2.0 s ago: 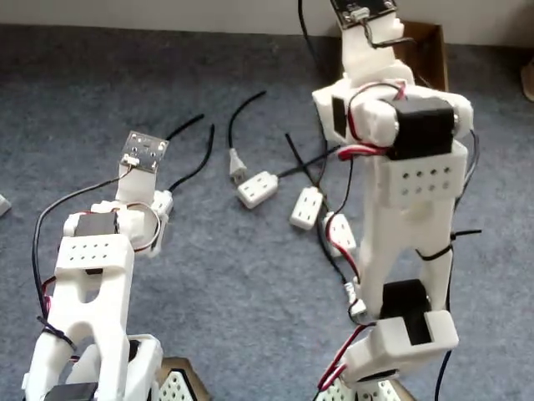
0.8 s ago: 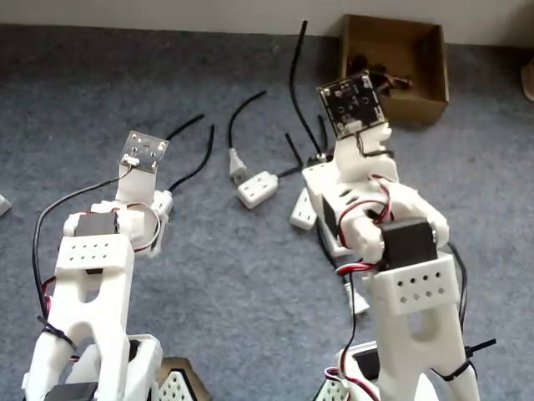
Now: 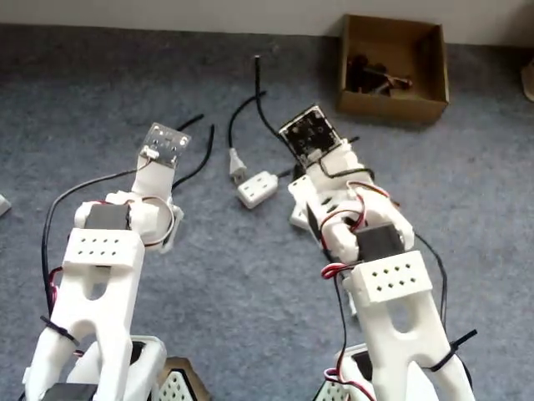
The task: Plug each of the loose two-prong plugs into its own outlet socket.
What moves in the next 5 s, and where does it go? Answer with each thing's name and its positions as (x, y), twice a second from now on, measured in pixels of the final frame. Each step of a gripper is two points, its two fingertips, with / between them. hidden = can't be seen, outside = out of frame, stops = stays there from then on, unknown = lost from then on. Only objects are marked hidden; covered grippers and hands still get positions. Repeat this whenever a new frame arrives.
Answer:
white two-prong plug with black cord: (305, 170) (310, 158) (304, 159) (298, 160) (296, 163) (296, 167) (294, 170) (284, 174) (285, 175) (285, 175) (280, 180)
left gripper: (145, 218)/(174, 228) (157, 217)/(185, 231) (174, 210)/(201, 225) (192, 202)/(217, 220) (219, 199)/(242, 220) (248, 199)/(267, 224) (264, 206)/(281, 234) (265, 206)/(283, 234) (264, 192)/(281, 215) (252, 178)/(270, 198) (227, 173)/(248, 191)
right gripper: (299, 172)/(310, 165) (302, 154)/(317, 153) (296, 153)/(310, 154) (290, 153)/(303, 155) (289, 156)/(302, 159) (289, 159)/(301, 162) (287, 162)/(300, 164) (277, 166)/(291, 167) (277, 167)/(291, 166) (280, 170)/(293, 167) (281, 176)/(293, 172)

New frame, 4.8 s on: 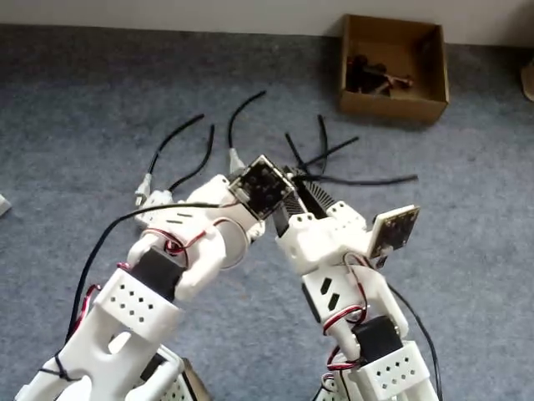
white two-prong plug with black cord: (281, 176) (278, 185) (276, 194) (274, 199) (281, 198) (298, 179) (298, 176) (286, 160) (277, 153) (263, 168) (255, 178)
left gripper: (236, 175)/(256, 194) (212, 170)/(235, 188) (188, 166)/(214, 181) (154, 167)/(182, 178) (137, 187)/(167, 194) (137, 187)/(167, 194) (115, 189)/(145, 194) (92, 196)/(125, 198) (87, 197)/(120, 200) stops
right gripper: (282, 174)/(294, 169) (279, 180)/(291, 176) (276, 186)/(288, 184) (273, 191)/(285, 190) (279, 192)/(293, 190) (290, 175)/(304, 172) (291, 177)/(304, 172) (279, 162)/(292, 157) (271, 155)/(284, 150) (257, 170)/(270, 165) (249, 179)/(261, 174)

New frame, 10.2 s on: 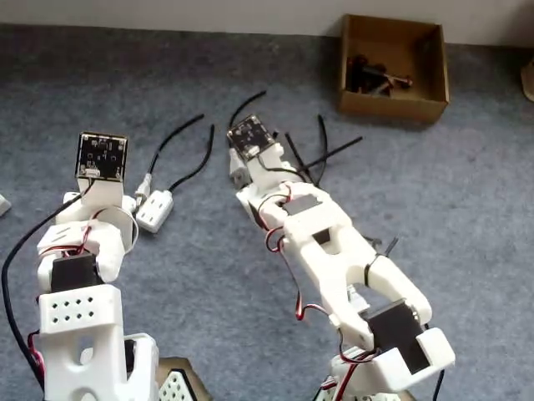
left gripper: (90, 200)/(124, 203) (90, 200)/(124, 203) (90, 200)/(124, 203) (91, 202)/(125, 205) (99, 202)/(139, 210) stops
right gripper: (249, 191)/(260, 184) (249, 191)/(260, 184) (248, 194)/(259, 186) (247, 194)/(261, 185) (246, 190)/(266, 181) (245, 185)/(268, 175) (243, 178)/(268, 168) (242, 167)/(268, 158) (244, 147)/(270, 139) (243, 142)/(269, 134) (242, 120)/(267, 112)

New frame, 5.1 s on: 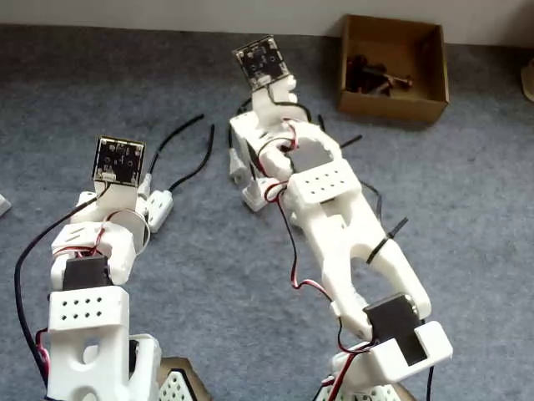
left gripper: (100, 202)/(142, 211) (100, 202)/(142, 211) (100, 202)/(142, 211) (104, 202)/(148, 212) (122, 197)/(176, 213) (151, 183)/(209, 211) (188, 189)/(237, 220) (211, 193)/(254, 226) (210, 195)/(253, 231) (211, 197)/(251, 235) (229, 197)/(264, 236)
right gripper: (241, 112)/(266, 104) (263, 91)/(287, 85) (270, 68)/(296, 66) (352, 91)/(378, 94) (362, 175)/(387, 177) (351, 233)/(375, 234) (362, 255)/(385, 256) (367, 268)/(391, 271) (358, 271)/(381, 271) stops

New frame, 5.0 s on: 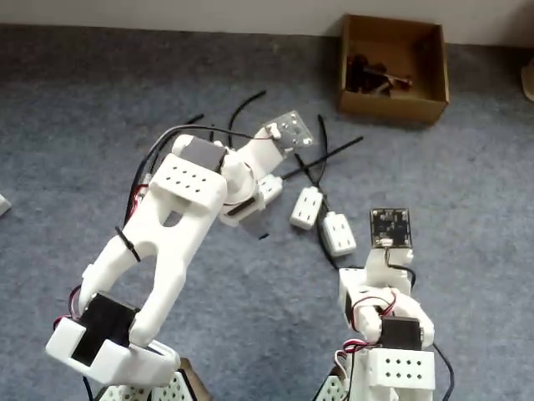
left gripper: (229, 197)/(264, 236) (232, 192)/(271, 228) (234, 189)/(275, 221) (234, 189)/(275, 221) (233, 188)/(274, 220) (233, 188)/(274, 219) (228, 183)/(272, 219) (224, 189)/(268, 228) (228, 187)/(272, 222) (234, 182)/(279, 213) (233, 180)/(268, 204)

